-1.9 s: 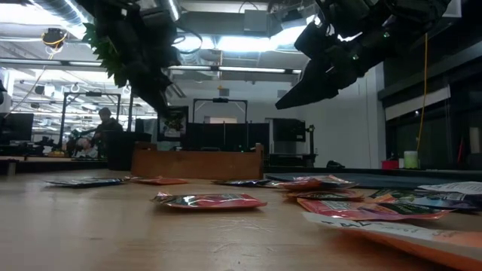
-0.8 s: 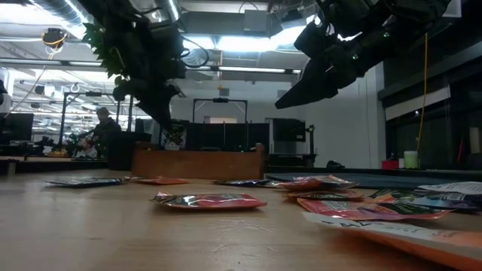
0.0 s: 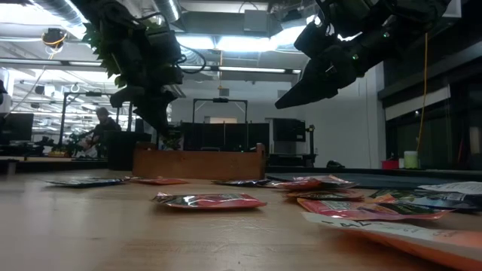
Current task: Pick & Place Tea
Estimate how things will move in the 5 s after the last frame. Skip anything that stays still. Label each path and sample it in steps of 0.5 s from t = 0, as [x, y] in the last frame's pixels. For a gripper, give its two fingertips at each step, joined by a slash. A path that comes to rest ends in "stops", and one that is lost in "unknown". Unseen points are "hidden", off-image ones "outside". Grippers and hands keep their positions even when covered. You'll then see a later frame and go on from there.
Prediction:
dark green tea packet: [172, 143] [172, 145] [170, 152] [170, 152] [170, 152] [170, 152] [171, 152] [172, 153] [172, 156] stops
robot's left gripper: [166, 134]/[166, 134] [169, 133]/[168, 133] [171, 132]/[167, 133] [170, 132]/[168, 133] [170, 133]/[167, 133] [167, 142]/[164, 143] [167, 142]/[167, 142] [172, 140]/[171, 140] [175, 137]/[172, 139] [180, 117]/[176, 120] [183, 76]/[181, 77]

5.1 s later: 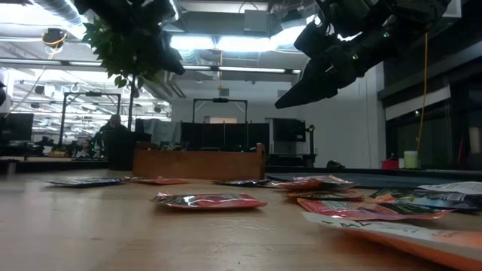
robot's left gripper: [184, 71]/[182, 72] [177, 61]/[177, 61] [189, 78]/[189, 78] [223, 106]/[223, 106] [232, 112]/[232, 112] stops
robot's right gripper: [275, 102]/[275, 102] [273, 94]/[273, 94] [295, 86]/[295, 87] [333, 75]/[333, 75] [351, 124]/[350, 124] [341, 146]/[340, 145] [353, 152]/[338, 147] [346, 165]/[327, 152] [339, 176]/[323, 160] [335, 186]/[321, 168] [327, 178]/[322, 169]

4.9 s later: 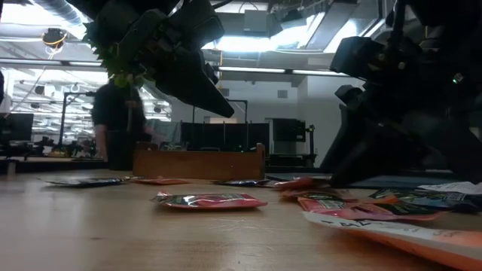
pink and orange tea packet: [311, 184] [310, 177] [314, 180] [318, 183] [333, 184] stops
robot's left gripper: [231, 113]/[231, 113] [231, 113]/[231, 113] [231, 113]/[231, 113] [232, 111]/[232, 111] [236, 107]/[236, 106] [236, 107]/[236, 106] [236, 107]/[236, 107] [235, 108]/[235, 108] [229, 115]/[229, 115] [228, 115]/[228, 115] [221, 122]/[221, 122]
robot's right gripper: [328, 179]/[321, 167] [324, 174]/[324, 173] [325, 171]/[325, 171] [330, 125]/[330, 125] [330, 120]/[330, 120] [331, 121]/[330, 120] [344, 122]/[343, 122] [332, 78]/[332, 79] [361, 46]/[361, 49] [368, 41]/[368, 44] [374, 57]/[377, 64]

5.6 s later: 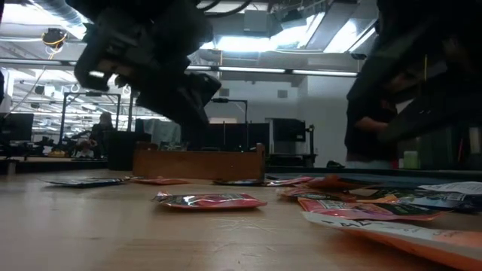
pink and orange tea packet: [333, 184] [333, 184] [333, 184] [330, 184] [326, 183] [317, 177] [315, 171] [326, 156] [342, 132] [359, 108] [354, 92]
robot's left gripper: [206, 132]/[206, 132] [208, 146]/[208, 146] [208, 146]/[208, 146] [208, 146]/[208, 146] [208, 146]/[208, 146] [208, 146]/[208, 146] [208, 146]/[207, 146] [208, 146]/[207, 146] [213, 142]/[212, 142] [243, 93]/[237, 91] [272, 45]/[265, 28]
robot's right gripper: [350, 94]/[379, 135] [333, 134]/[370, 173] [322, 151]/[358, 189] [314, 152]/[348, 186] [319, 163]/[349, 187] [328, 166]/[337, 173] [333, 167]/[334, 167] [341, 147]/[341, 147] [343, 112]/[343, 112] [382, 91]/[382, 91] [385, 70]/[385, 70]

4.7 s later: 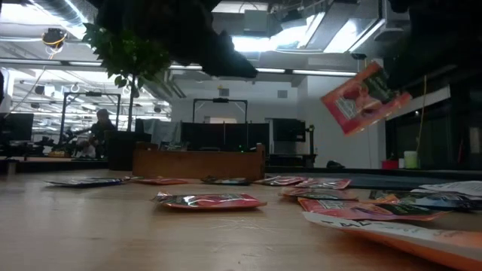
pink and orange tea packet: [365, 99] [346, 88] [326, 78] [318, 75] [317, 76] [319, 79] [321, 82] [316, 89] [305, 91] [266, 76] [217, 80]
robot's left gripper: [256, 71]/[248, 64] [278, 32]/[271, 10] [296, 22]/outside [316, 34]/[314, 12] [326, 56]/[325, 38] [326, 55]/[325, 37] [329, 51]/[329, 43] [330, 52]/[330, 51] [318, 64]/[318, 63] [273, 53]/[273, 53] [218, 57]/[218, 57]
robot's right gripper: [390, 82]/[390, 82] [373, 72]/[373, 72] [343, 57]/[343, 57] [341, 58]/[341, 58] [342, 59]/[342, 59] [345, 63]/[345, 63] [345, 63]/[345, 63] [345, 63]/[345, 63] [345, 60]/[343, 66] [361, 38]/[359, 45] [354, 35]/[354, 36]

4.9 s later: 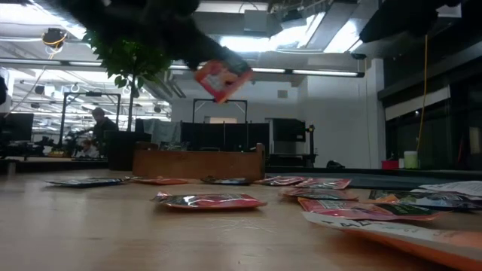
pink and orange tea packet: [224, 75] [189, 101] [174, 108] [173, 108] [184, 103] [203, 110] [212, 129] [211, 133] [211, 137] [212, 141] [208, 149]
robot's left gripper: [227, 54]/[227, 54] [192, 81]/[192, 81] [174, 94]/[174, 94] [174, 91]/[174, 91] [188, 84]/[188, 84] [202, 96]/[202, 96] [212, 110]/[212, 110] [211, 118]/[211, 118] [211, 119]/[211, 119] [214, 123]/[214, 123] [216, 126]/[216, 126]
robot's right gripper: [360, 34]/[360, 35] [317, 50]/[317, 51] [285, 67]/[285, 68] [265, 88]/[265, 89] [250, 96]/[250, 97] stops

